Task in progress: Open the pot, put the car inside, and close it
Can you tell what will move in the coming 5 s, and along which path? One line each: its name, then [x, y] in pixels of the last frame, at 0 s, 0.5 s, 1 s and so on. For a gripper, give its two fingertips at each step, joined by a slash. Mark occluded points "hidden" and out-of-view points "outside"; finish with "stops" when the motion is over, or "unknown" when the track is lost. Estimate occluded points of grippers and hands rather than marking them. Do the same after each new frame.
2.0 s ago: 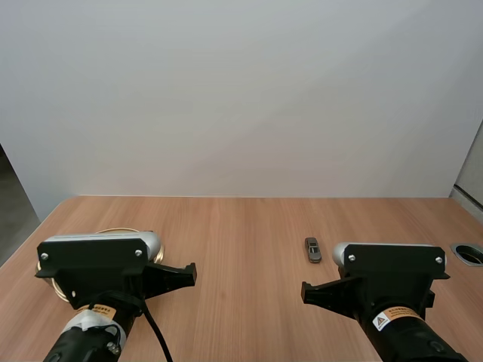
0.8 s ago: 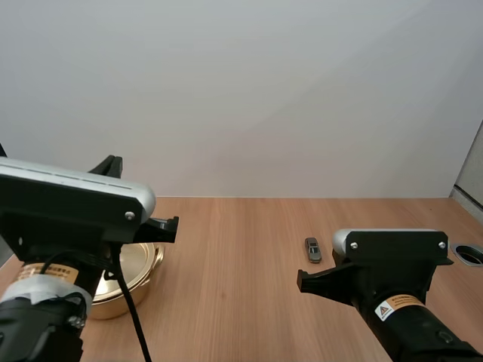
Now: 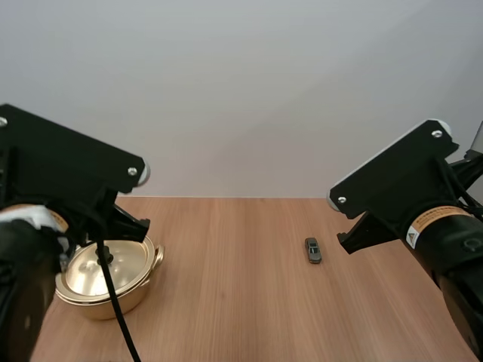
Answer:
gold pot lid with black knob: [104, 265] [104, 265] [104, 263] [105, 261] [100, 216] [89, 108] [78, 0] [76, 2] [76, 2] [72, 2] hidden
dark gray toy car: [313, 250] [313, 250] [313, 250] [313, 250] [313, 250] [313, 250] [313, 250] [313, 250] [313, 250] [309, 244] [213, 208]
robot's left gripper: [87, 181]/[87, 181] [56, 167]/[65, 171] [70, 215]/[110, 233] [94, 253]/[120, 265] [105, 208]/[118, 213] [95, 41]/[116, 47] outside outside outside outside outside
robot's right gripper: [382, 178]/[382, 178] [346, 227]/[346, 227] [343, 228]/[343, 228] [343, 232]/[343, 232] [341, 225]/[341, 225] [313, 213]/[336, 204] [301, 229]/[326, 222] [310, 242]/[335, 237] [302, 248]/[325, 243] [299, 240]/[312, 236] [202, 193]/[213, 187]

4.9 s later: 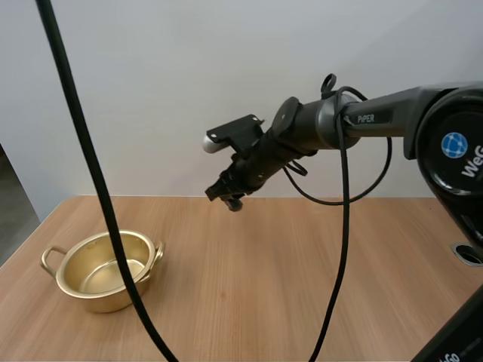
gold pot lid with black knob: hidden hidden hidden [57, 71] [97, 191] [109, 248] [101, 258] stops
dark gray toy car: [232, 200] [137, 243] [111, 272] [104, 279] [104, 280] hidden hidden hidden hidden hidden hidden
robot's left gripper: outside outside outside [14, 17]/[45, 27] [95, 197]/[112, 199] [98, 237]/[113, 237] [94, 246]/[110, 247] [91, 216]/[131, 221] [105, 154]/[151, 162] [157, 213]/[203, 215] [135, 244]/[180, 243]
robot's right gripper: [222, 197]/[234, 191] [118, 245]/[128, 233] [88, 262]/[105, 237] [153, 200]/[153, 200] [258, 136]/[258, 136] [284, 116]/[284, 116] [285, 119]/[285, 119] [285, 118]/[285, 118] [307, 97]/[307, 97] [396, 148]/[396, 148] [350, 276]/[350, 276]

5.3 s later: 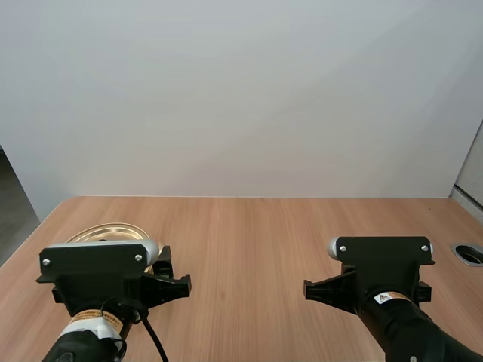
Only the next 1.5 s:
robot's left gripper: [122, 256]/[169, 253] [120, 259]/[167, 255] [145, 259]/[145, 259] [145, 259]/[145, 259]
robot's right gripper: [349, 271]/[349, 271] [348, 271]/[348, 271] [348, 272]/[348, 272] [327, 273]/[327, 273]

